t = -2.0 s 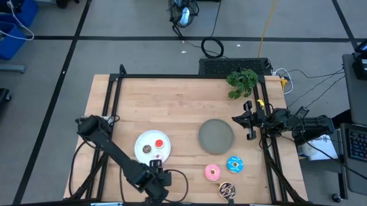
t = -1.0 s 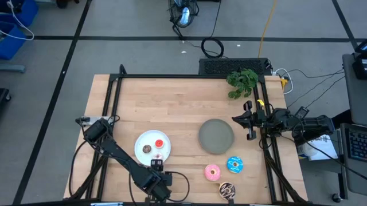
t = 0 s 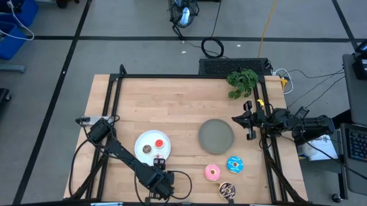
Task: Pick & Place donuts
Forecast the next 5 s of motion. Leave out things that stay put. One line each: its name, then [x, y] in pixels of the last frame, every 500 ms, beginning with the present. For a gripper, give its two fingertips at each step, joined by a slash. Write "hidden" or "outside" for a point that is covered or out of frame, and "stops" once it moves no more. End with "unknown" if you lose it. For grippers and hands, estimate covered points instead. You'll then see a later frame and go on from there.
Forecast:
robot's left gripper: [161, 172]/[159, 185] [160, 176]/[160, 183] [162, 171]/[162, 180] [162, 170]/[161, 179] [157, 156]/[157, 165] [151, 153]/[152, 161] [154, 138]/[155, 145] [152, 137]/[153, 144] [152, 137]/[153, 144] stops

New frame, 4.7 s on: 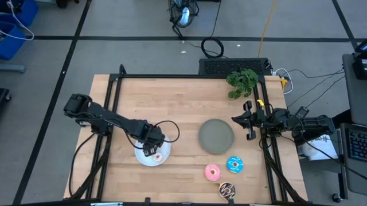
robot's left gripper: [149, 137]/[150, 143] [148, 137]/[151, 144] [148, 134]/[151, 144] [150, 135]/[153, 145] [152, 134]/[153, 143] [148, 127]/[148, 127] [142, 114]/[142, 115] [148, 116]/[148, 116] [148, 117]/[148, 118] [148, 115]/[148, 115] [148, 114]/[148, 116]

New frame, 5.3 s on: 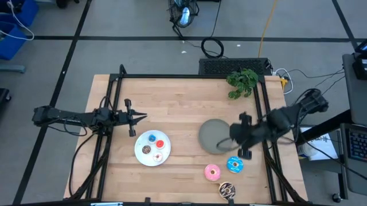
large blue sprinkled donut: [235, 164] [235, 164] [235, 164] [235, 164] [235, 164] hidden hidden [233, 162] [233, 158] [231, 154] [225, 139]
robot's right gripper: [231, 141]/[231, 141] [235, 164]/[235, 164] [234, 162]/[234, 158] [235, 165]/[236, 156] [237, 164]/[238, 156] [235, 164]/[236, 156] [235, 163]/[235, 160] [233, 161]/[233, 160] [234, 157]/[234, 156] [233, 152]/[233, 151] [225, 138]/[225, 138]

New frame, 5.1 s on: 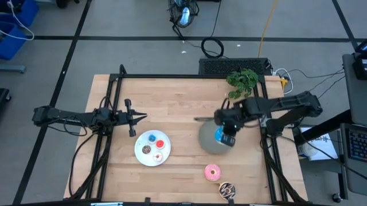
large blue sprinkled donut: [223, 135] [216, 128] [210, 130] stops
robot's right gripper: [224, 133]/[224, 133] [217, 125]/[217, 125] [210, 127]/[210, 126] [213, 127]/[213, 127] [213, 128]/[214, 122] [222, 122]/[225, 115] [222, 136]/[222, 135] [212, 144]/[212, 144] [212, 161]/[212, 161] [223, 183]/[223, 183] [226, 191]/[227, 187]

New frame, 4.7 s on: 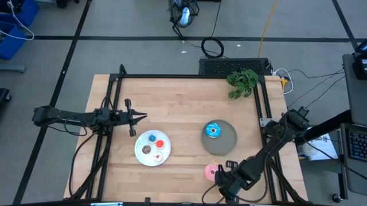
large chocolate striped donut: hidden hidden hidden hidden hidden hidden hidden [228, 164] [227, 146] [228, 137] [228, 134]
robot's right gripper: [225, 189]/[225, 188] [228, 193]/[228, 184] [226, 193]/[226, 183] [227, 191]/[226, 181] [227, 185]/[227, 184] [229, 179]/[229, 178] [228, 170]/[228, 169] [229, 169]/[229, 169] [226, 140]/[226, 140] [226, 131]/[226, 130] [225, 131]/[225, 131]

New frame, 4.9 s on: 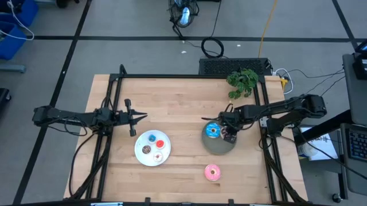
robot's right gripper: [226, 131]/[226, 131] [226, 133]/[226, 132] [225, 135]/[227, 130] [226, 135]/[229, 127] [225, 129]/[228, 122] [217, 140]/[217, 140] [208, 151]/[208, 150] [206, 160]/[206, 160] [206, 169]/[206, 169] [208, 171]/[208, 171] [213, 173]/[213, 167]

